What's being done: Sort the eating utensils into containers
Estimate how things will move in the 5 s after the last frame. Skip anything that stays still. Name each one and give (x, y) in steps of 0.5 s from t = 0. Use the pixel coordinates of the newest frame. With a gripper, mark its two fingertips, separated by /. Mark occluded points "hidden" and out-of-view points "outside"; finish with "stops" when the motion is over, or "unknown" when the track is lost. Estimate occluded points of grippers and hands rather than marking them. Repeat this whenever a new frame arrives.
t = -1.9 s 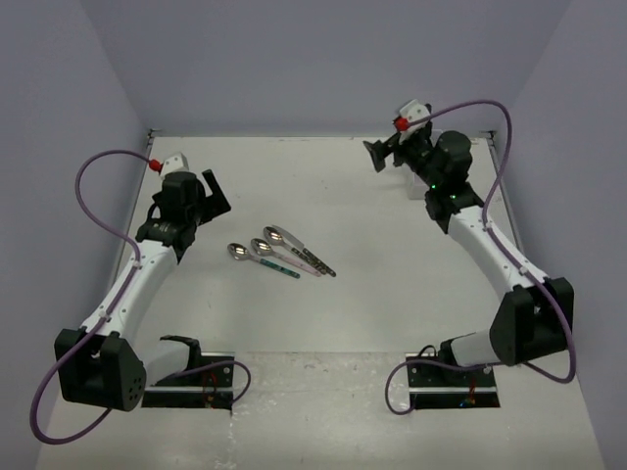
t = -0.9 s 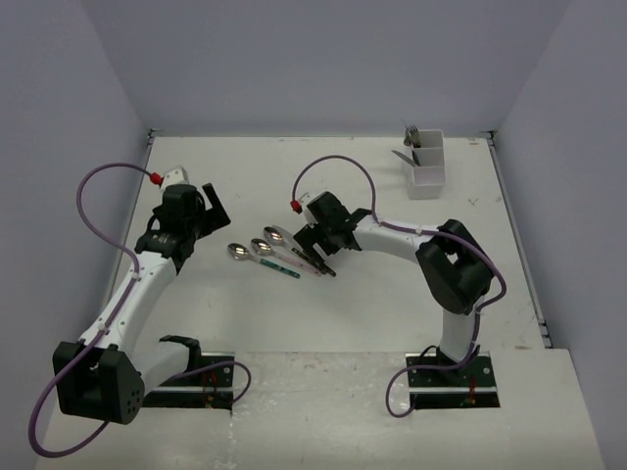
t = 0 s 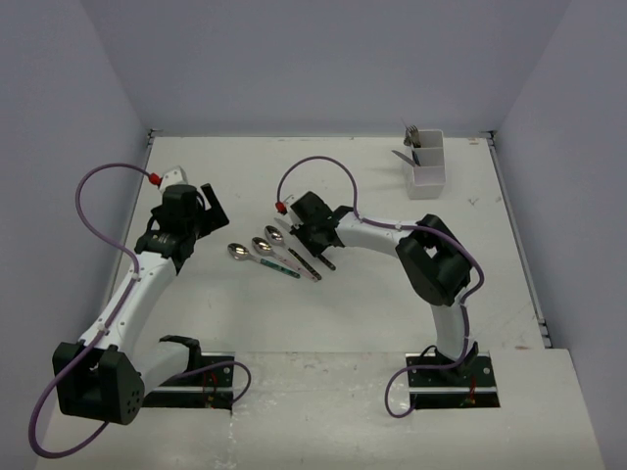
knife with dark handle: (305, 243) (316, 206) (407, 121) (415, 113) (421, 119) (415, 149) (412, 160) stops
robot's left gripper: (189, 227)/(221, 213) (187, 226)/(219, 211) (185, 225)/(217, 210) (197, 215)/(229, 201) (199, 210)/(230, 197) (199, 209)/(230, 196) (199, 210)/(230, 196) (196, 226)/(227, 211) (194, 233)/(225, 218) stops
robot's right gripper: (312, 250)/(313, 249) (325, 213)/(326, 213) (411, 133)/(412, 132) (422, 124)/(423, 124) (426, 133)/(427, 131) (423, 141)/(429, 134) (415, 145)/(437, 121) (302, 187)/(320, 157) (284, 237)/(307, 217) (291, 249)/(315, 230) (283, 240)/(308, 221)

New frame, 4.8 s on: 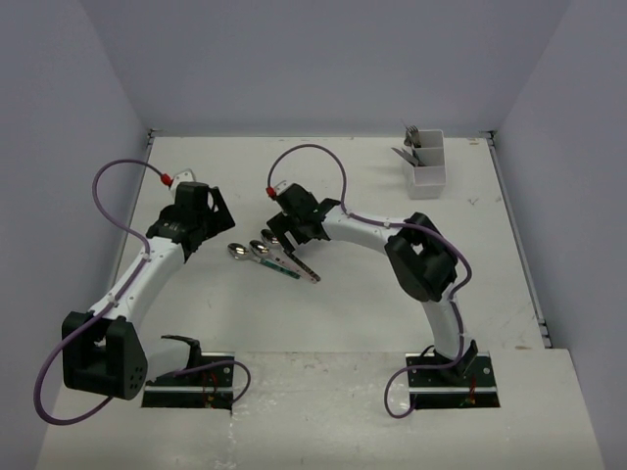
spoon with dark handle: (290, 255) (291, 255) (296, 253) (334, 207) (366, 190) (362, 188) (357, 187) (357, 187) (357, 187) (345, 182) (339, 202)
robot's left gripper: (195, 233)/(227, 220) (194, 233)/(227, 220) (194, 231)/(226, 218) (194, 229)/(226, 216) (196, 224)/(227, 211) (198, 214)/(229, 200) (284, 166)/(314, 170) (345, 178)/(370, 189) (355, 190)/(358, 192) (334, 198)/(334, 198) (330, 211)/(330, 211)
robot's right gripper: (290, 244)/(314, 226) (280, 247)/(304, 227) (295, 245)/(298, 243) (315, 226)/(316, 226) (405, 136)/(405, 135) (393, 152)/(397, 147) (378, 164)/(405, 143) (406, 167)/(441, 161) (405, 171)/(439, 166) (386, 184)/(414, 162) (367, 204)/(379, 164)

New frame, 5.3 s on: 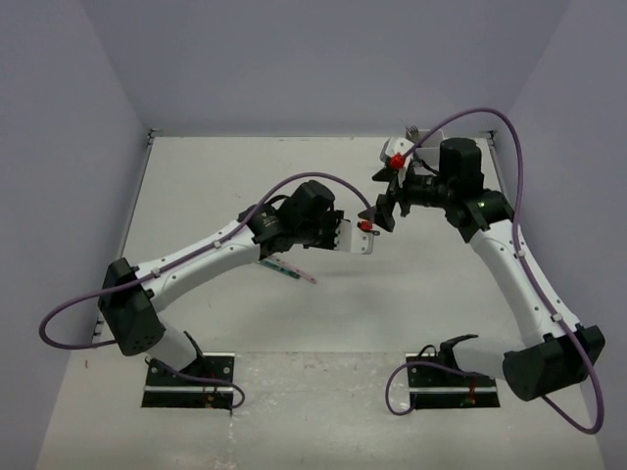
spoon with dark handle: (339, 225) (340, 235) (342, 238) (342, 234) (392, 179) (416, 146) (416, 145) (417, 153) (419, 161) stops
robot's left gripper: (333, 230)/(333, 231) (330, 238)/(330, 239) (333, 241)/(333, 242) (340, 225)/(332, 251) (320, 187)/(332, 229) (263, 167)/(299, 192) (244, 168)/(282, 183) (242, 168)/(279, 180) (239, 168)/(277, 179) (235, 175)/(273, 184) (231, 217)/(267, 214)
robot's right gripper: (359, 213)/(372, 179) (348, 238)/(354, 214) (333, 242)/(333, 236) (335, 237)/(335, 237) (391, 175)/(391, 174) (422, 148)/(422, 148) (420, 138)/(421, 137) (421, 151)/(421, 149) (421, 153)/(422, 148) (416, 163)/(427, 137) (354, 130)/(381, 97)

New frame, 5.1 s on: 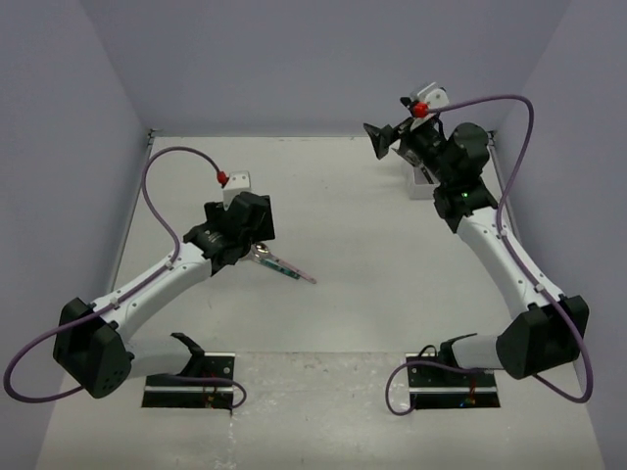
spoon with green handle: (264, 260) (264, 260) (264, 260) (263, 261) (259, 266) (279, 250) (313, 220) (321, 208) (335, 197) (355, 185) (406, 151)
robot's left gripper: (227, 228)/(263, 223) (215, 249)/(250, 238) (237, 267)/(265, 254) (249, 269)/(271, 257) (255, 264)/(257, 263) (262, 242)/(263, 242) (319, 217)/(320, 217) (324, 202)/(325, 202) (329, 200)/(329, 201) (330, 196)/(337, 199) (306, 184)/(337, 199)
robot's right gripper: (364, 123)/(398, 98) (359, 119)/(395, 98) (379, 174)/(414, 175) (391, 173)/(427, 178) (394, 175)/(430, 181) (371, 195)/(403, 193) (333, 222)/(352, 215) (329, 234)/(340, 226) (315, 215)/(321, 211) (317, 214)/(319, 213) (396, 157)/(398, 156)

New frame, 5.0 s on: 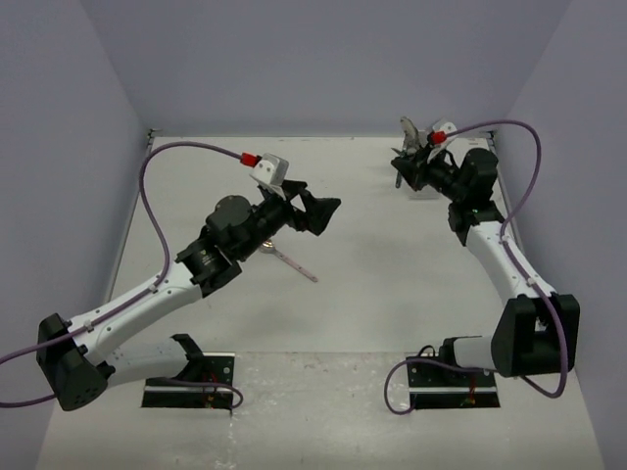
spoon with green handle: (405, 152) (426, 149) (422, 159) stops
spoon with pink handle: (287, 258) (287, 258) (287, 258) (287, 258) (287, 258) (287, 258) (285, 258) (289, 254) (319, 244) (343, 240) (343, 240)
robot's left gripper: (308, 184)/(339, 199) (278, 193)/(314, 201) (270, 189)/(305, 194) (271, 187)/(305, 192) (266, 210)/(300, 209) (269, 256)/(299, 247) (267, 255)/(282, 248) (272, 247)/(272, 247) (292, 208)/(292, 208) (280, 217)/(307, 213) (255, 228)/(287, 221)
robot's right gripper: (393, 160)/(394, 159) (424, 149)/(425, 147) (420, 166)/(421, 165) (422, 170)/(427, 162) (421, 160)/(441, 134) (401, 175)/(436, 160) (402, 178)/(438, 168) (402, 182)/(438, 171) (350, 229)/(372, 210) (344, 225)/(373, 216) (340, 249)/(365, 237)

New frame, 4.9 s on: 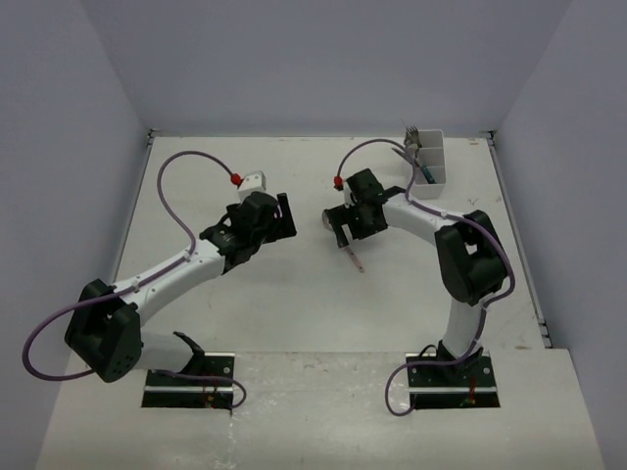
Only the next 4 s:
spoon with pink handle: (343, 240) (344, 237) (401, 146) (428, 146) (430, 138) (432, 147) (428, 163) stops
robot's left gripper: (258, 228)/(290, 222) (241, 228)/(274, 219) (226, 226)/(259, 215) (220, 218)/(254, 207) (221, 218)/(255, 207) (219, 217)/(253, 206) (218, 218)/(251, 206) (210, 211)/(245, 198) (199, 216)/(233, 202)
robot's right gripper: (340, 245)/(366, 234) (348, 242)/(348, 242) (389, 161)/(389, 160) (428, 153)/(428, 152) (430, 143)/(431, 142) (432, 155)/(433, 153) (428, 160)/(436, 151) (433, 157)/(463, 140) (476, 197)/(506, 216)

